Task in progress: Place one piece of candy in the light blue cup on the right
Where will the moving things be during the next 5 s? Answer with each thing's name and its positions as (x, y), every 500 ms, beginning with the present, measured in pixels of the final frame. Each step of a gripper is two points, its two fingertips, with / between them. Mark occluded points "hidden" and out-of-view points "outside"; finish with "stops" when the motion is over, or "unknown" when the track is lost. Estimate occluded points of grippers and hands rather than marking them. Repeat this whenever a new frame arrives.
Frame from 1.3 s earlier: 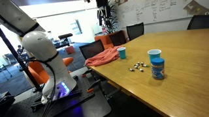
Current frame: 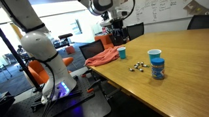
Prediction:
wrapped piece of candy: (131, 70) (131, 70) (131, 70) (131, 70) (131, 70) (133, 66) (135, 61) (138, 55) (147, 43) (151, 45) (153, 49)
gripper: (125, 44)/(118, 43) (132, 60)/(125, 58) (133, 61)/(126, 59) (134, 65)/(127, 62) (135, 69)/(128, 66) (134, 71)/(130, 69) (133, 69)/(133, 69) (138, 59)/(137, 58) (150, 40)/(150, 40) (154, 42)/(154, 42) (156, 45)/(155, 45)

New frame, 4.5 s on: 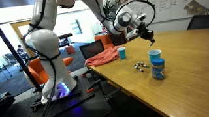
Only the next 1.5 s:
wrapped piece of candy: (151, 45) (153, 49) hidden hidden
gripper: (154, 42)/(154, 42) (156, 45)/(155, 45) (156, 44)/(151, 45) (146, 43)/(140, 44)

